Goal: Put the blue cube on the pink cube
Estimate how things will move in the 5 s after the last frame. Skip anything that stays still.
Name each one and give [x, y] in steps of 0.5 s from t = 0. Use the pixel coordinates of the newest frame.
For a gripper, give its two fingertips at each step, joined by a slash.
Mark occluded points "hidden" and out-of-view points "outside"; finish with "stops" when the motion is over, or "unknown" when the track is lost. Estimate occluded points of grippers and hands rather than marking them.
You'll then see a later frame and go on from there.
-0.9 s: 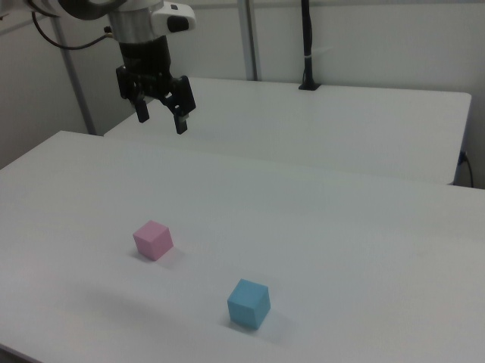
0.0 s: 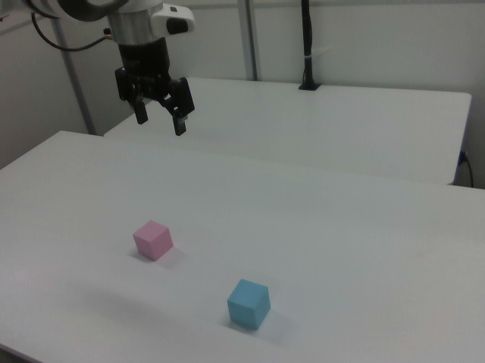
blue cube: [249, 304] [249, 304] [249, 304] [249, 304] [249, 304] [242, 296] [230, 283] [203, 260] [175, 237] [153, 219] [153, 219]
gripper: [181, 135]/[146, 125] [192, 152]/[153, 146] [241, 222]/[195, 217] [264, 277]/[221, 270] [271, 291]/[228, 284] [274, 298]/[233, 292] [248, 283]/[223, 278] [183, 213]/[164, 207] [158, 214]/[143, 207] [164, 218]/[148, 213] [167, 198]/[146, 188]

